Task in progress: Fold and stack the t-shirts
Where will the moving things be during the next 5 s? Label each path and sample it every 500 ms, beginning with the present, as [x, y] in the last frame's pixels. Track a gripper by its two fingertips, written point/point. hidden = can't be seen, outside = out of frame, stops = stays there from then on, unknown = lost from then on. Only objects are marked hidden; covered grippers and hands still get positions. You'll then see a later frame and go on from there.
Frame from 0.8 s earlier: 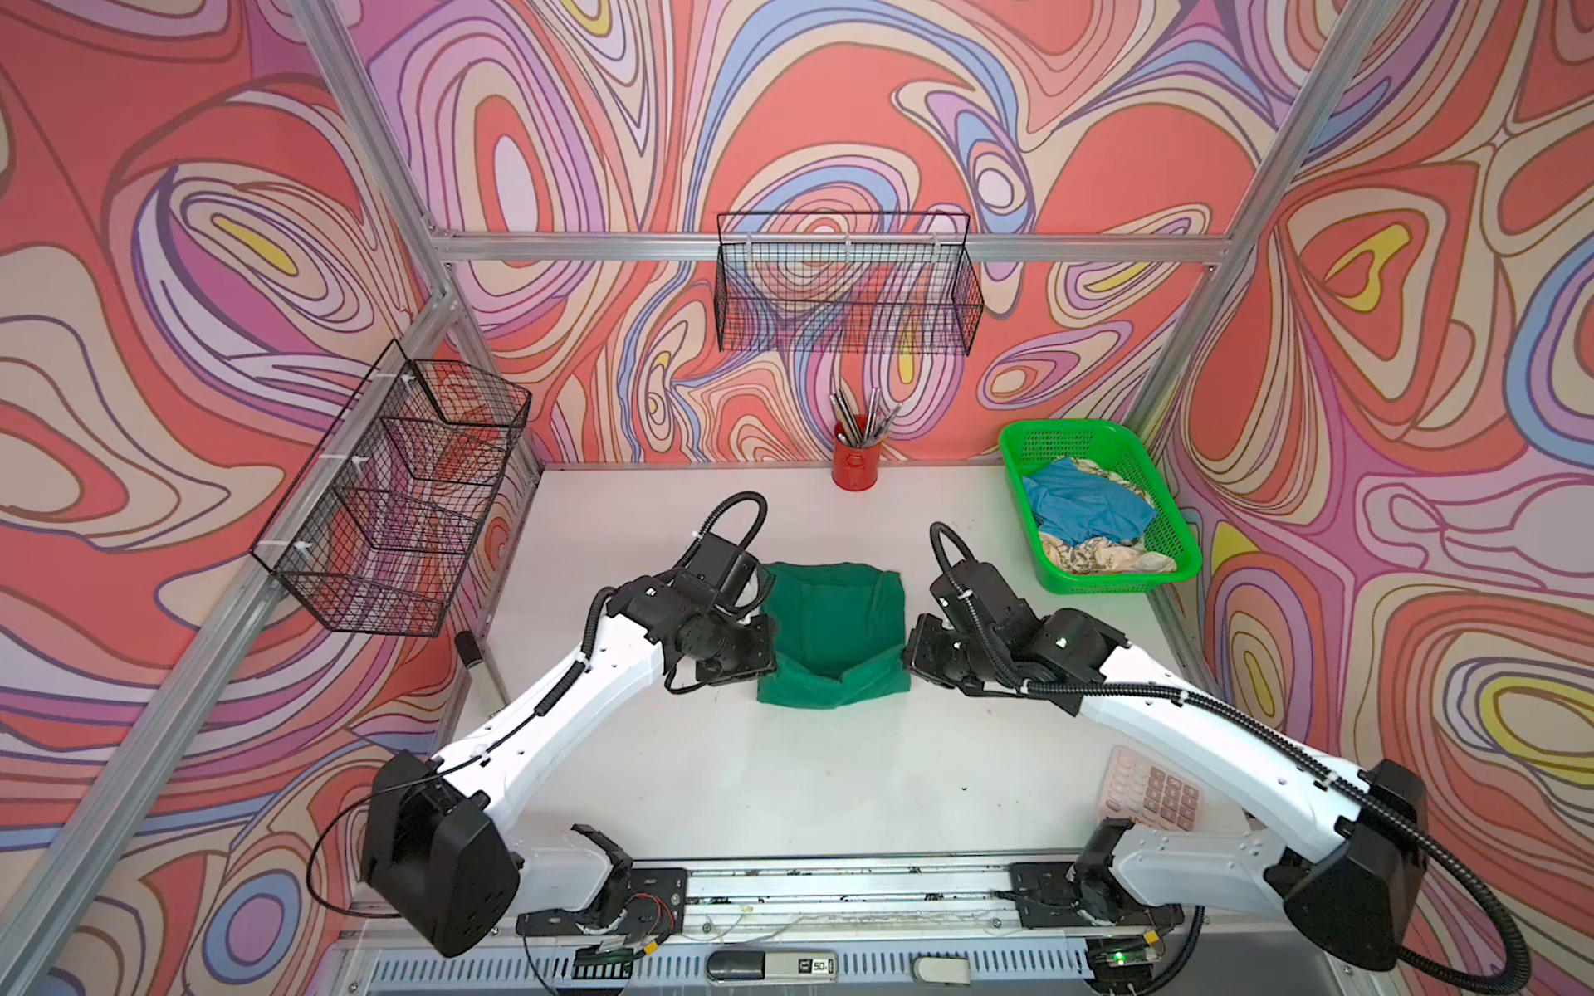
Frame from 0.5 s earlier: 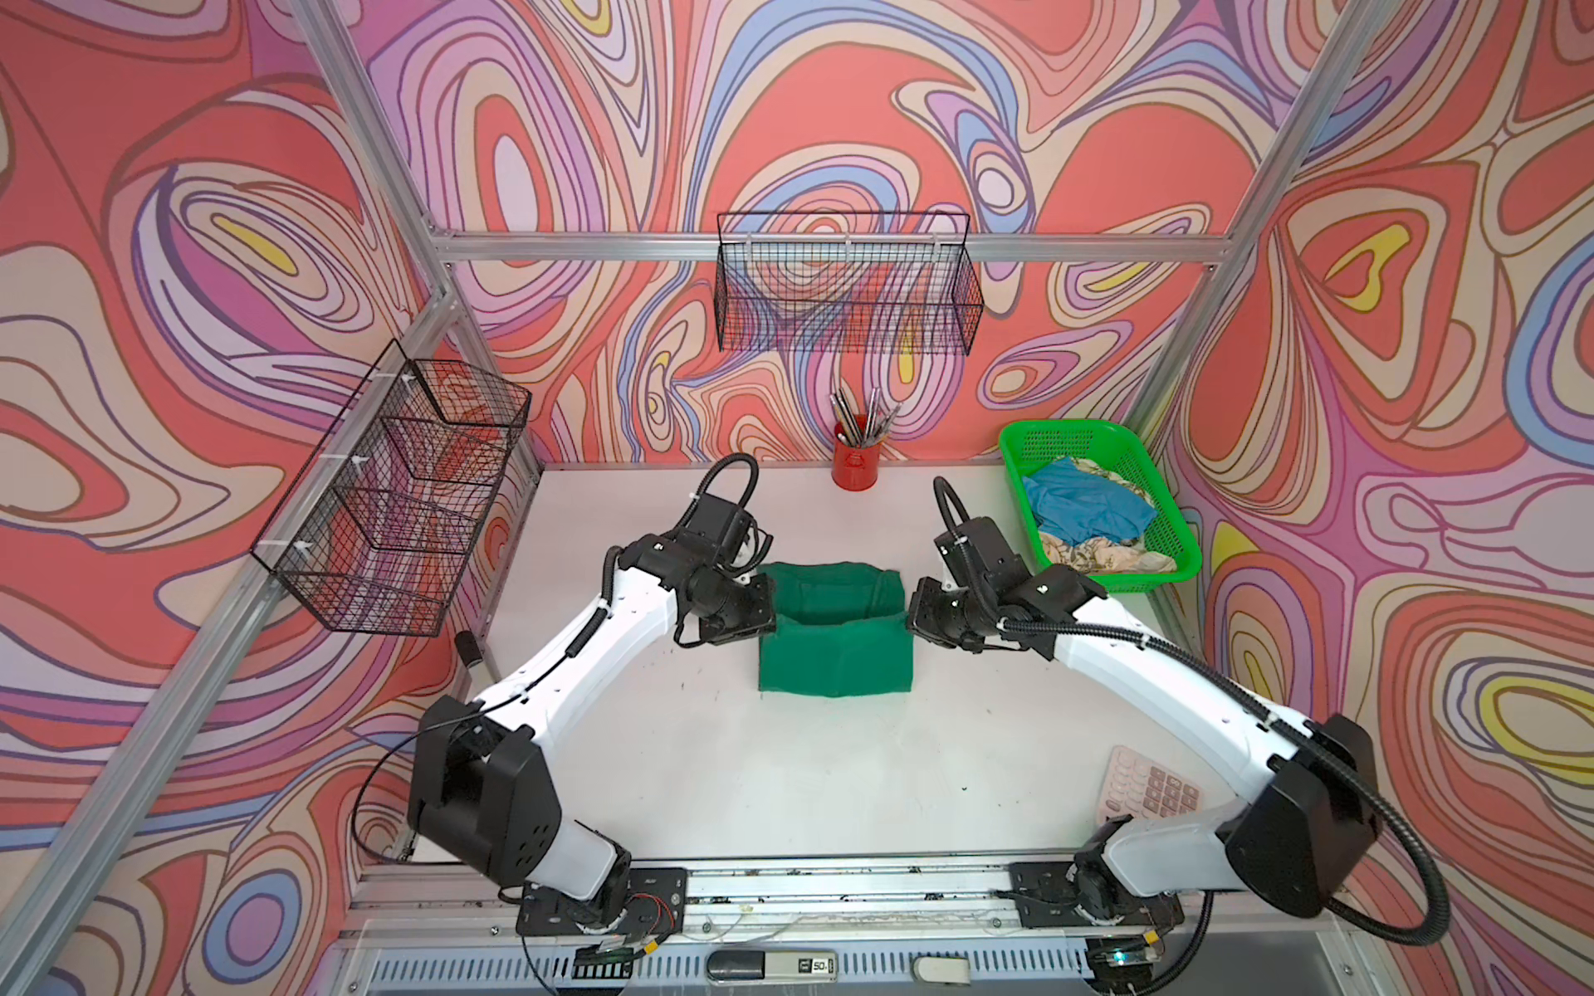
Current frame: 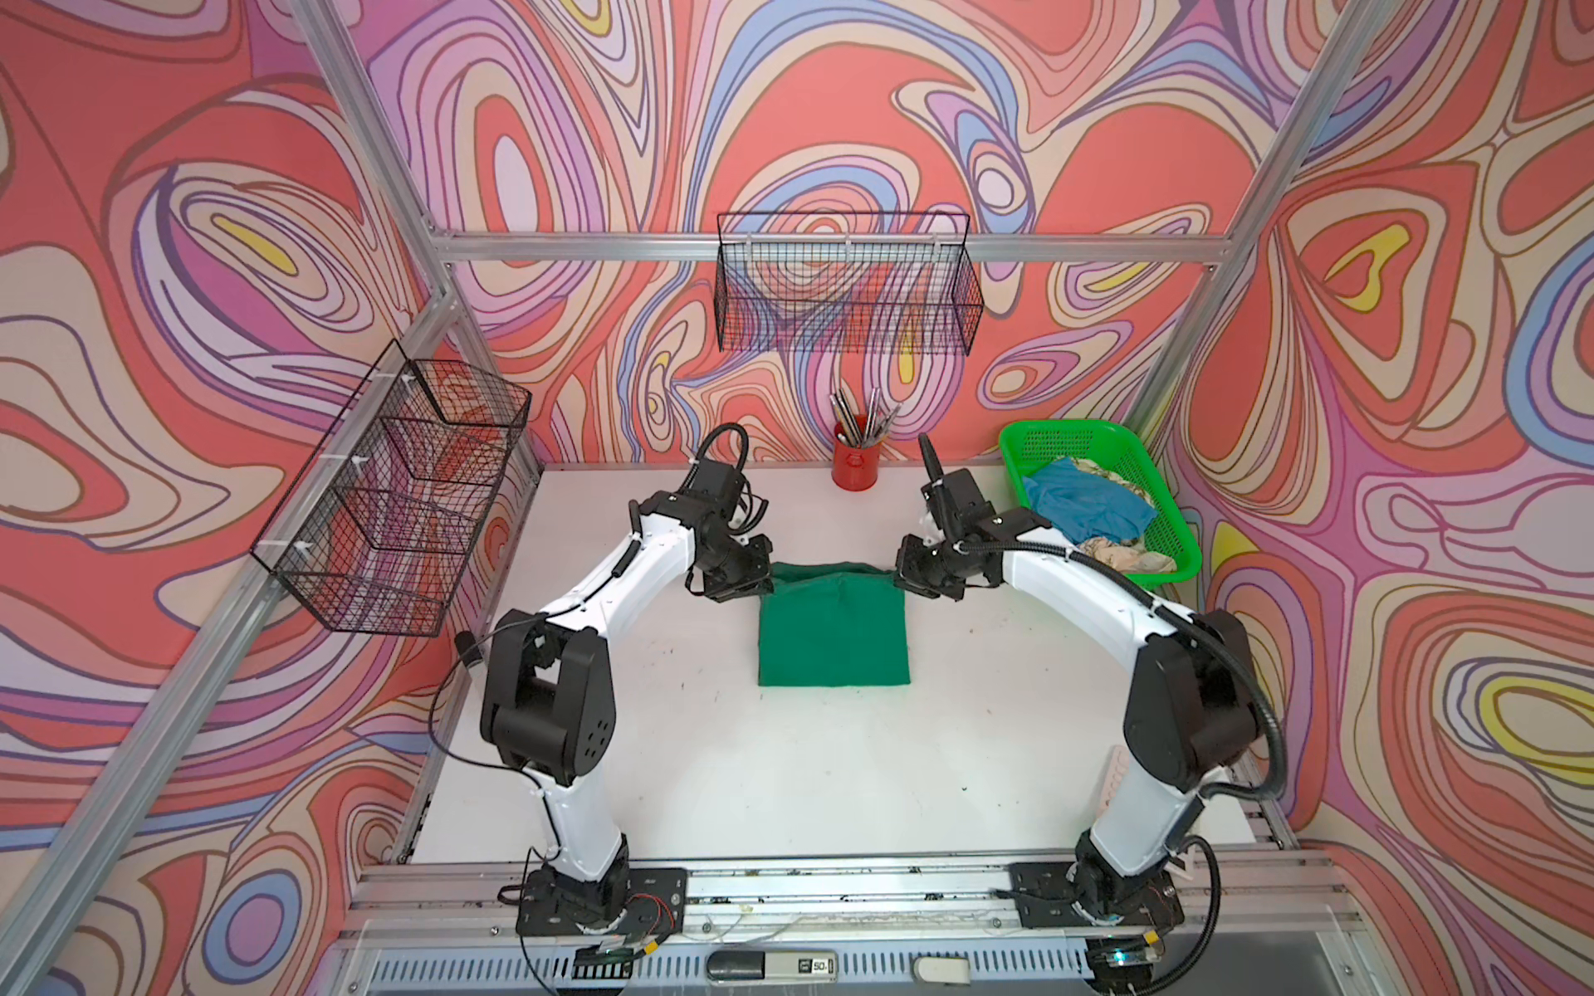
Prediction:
green t-shirt: [832, 625] [827, 615] [827, 615] [827, 615] [828, 613] [829, 610] [829, 610] [829, 610] [810, 609] [714, 599] [636, 585]
robot's left gripper: [771, 589]/[771, 589] [772, 569]/[772, 569] [737, 562]/[766, 550] [790, 567]/[810, 558] [780, 582]/[797, 575] [766, 560]/[800, 546] [754, 601]/[781, 595] [767, 613]/[781, 609] [772, 610]/[773, 610] [648, 591]/[648, 591] [577, 586]/[578, 586]
robot's right gripper: [897, 583]/[897, 583] [892, 577]/[892, 577] [884, 567]/[909, 578] [851, 566]/[866, 573] [862, 571]/[877, 576] [868, 559]/[891, 567] [893, 568]/[920, 577] [899, 571]/[926, 580] stops

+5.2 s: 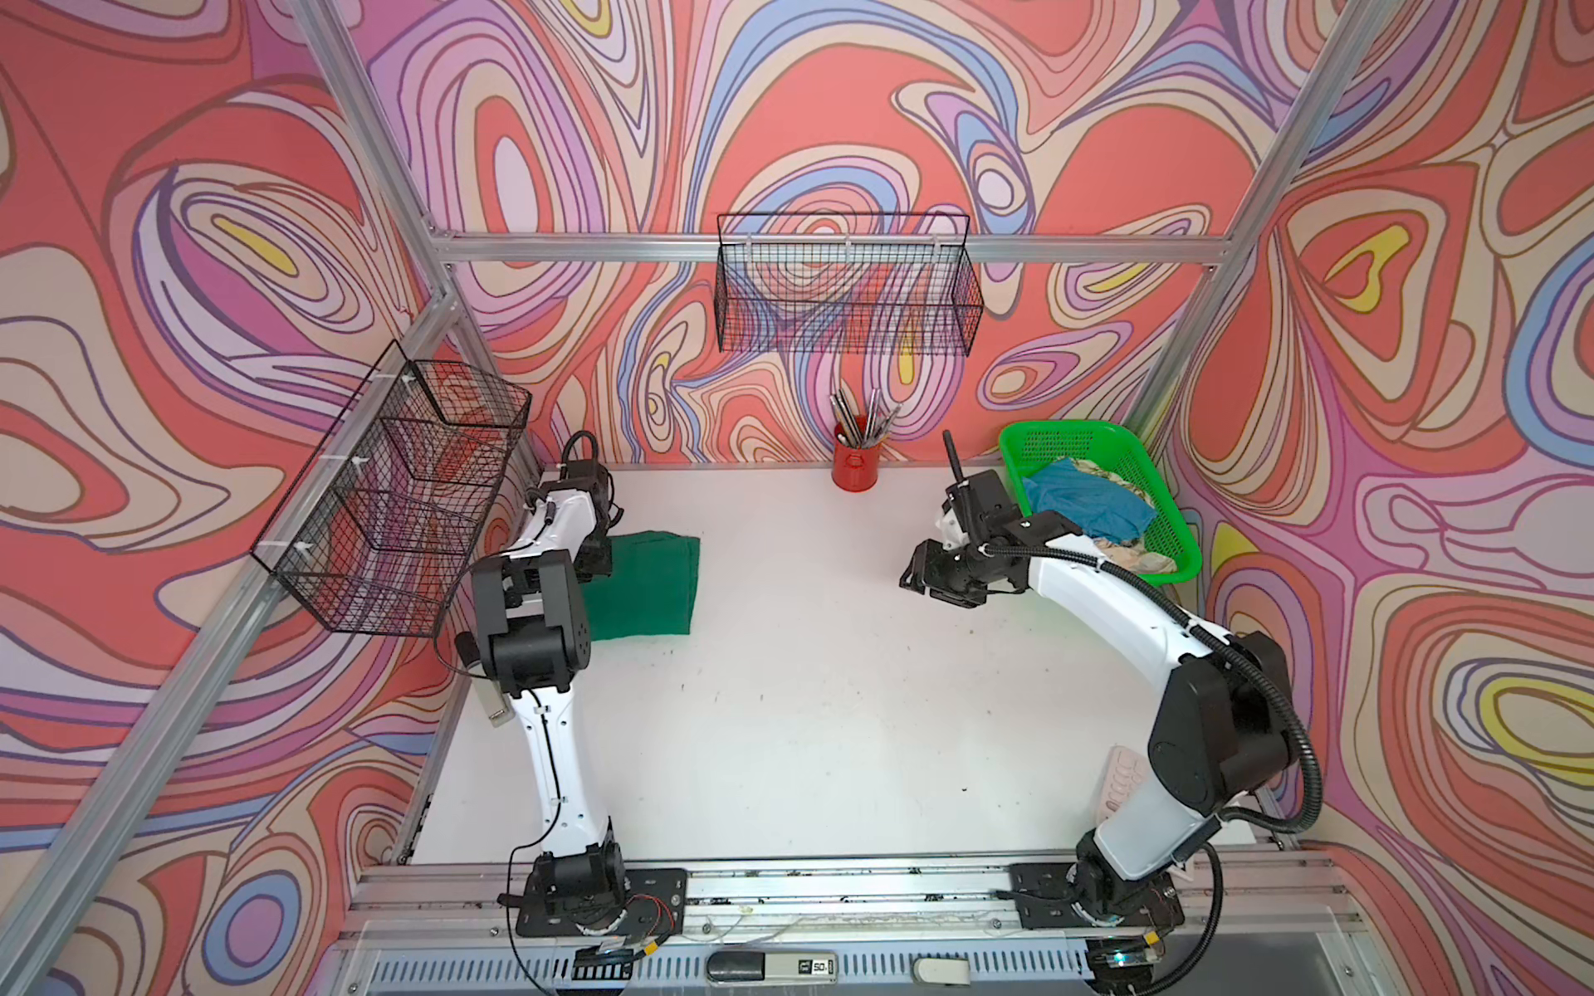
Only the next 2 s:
robot's left gripper: [570, 580]/[570, 580] [553, 572]/[554, 572] [530, 578]/[576, 578] [615, 584]/[670, 585] [622, 615]/[680, 613]
robot's right gripper: [901, 582]/[929, 592] [897, 580]/[925, 590] [895, 575]/[924, 584] [906, 571]/[958, 573] [964, 572]/[1021, 573]

